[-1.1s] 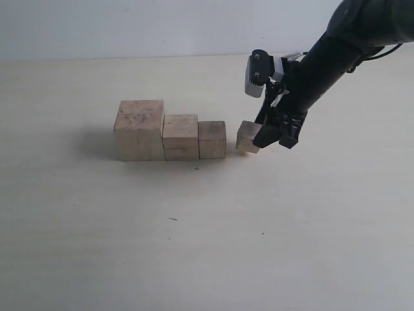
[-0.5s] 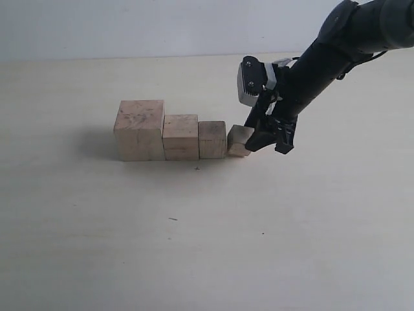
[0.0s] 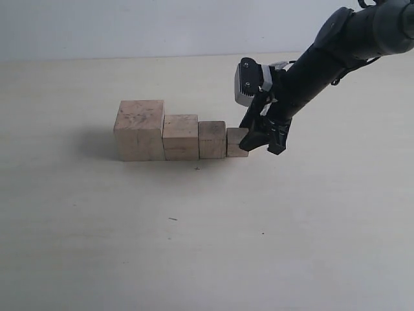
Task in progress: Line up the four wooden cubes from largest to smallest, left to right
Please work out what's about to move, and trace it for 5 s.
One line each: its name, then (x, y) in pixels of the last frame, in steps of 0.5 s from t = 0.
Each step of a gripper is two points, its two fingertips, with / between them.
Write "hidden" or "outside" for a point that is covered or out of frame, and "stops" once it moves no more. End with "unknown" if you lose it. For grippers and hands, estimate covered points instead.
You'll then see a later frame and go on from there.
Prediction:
robot's right gripper: (245, 150)/(245, 132) (242, 153)/(243, 133) (248, 129)/(256, 103) (265, 134)/(265, 134) (256, 147)/(256, 147) (251, 148)/(251, 148) (251, 147)/(251, 147) (268, 143)/(268, 143) (290, 46)/(290, 46) (335, 41)/(336, 41) (350, 28)/(351, 28)

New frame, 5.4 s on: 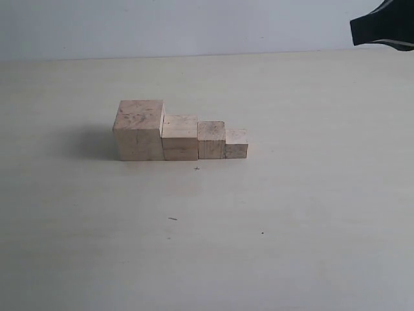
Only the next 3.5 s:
robot's right gripper: (357, 29)/(358, 29) outside outside outside outside outside stops

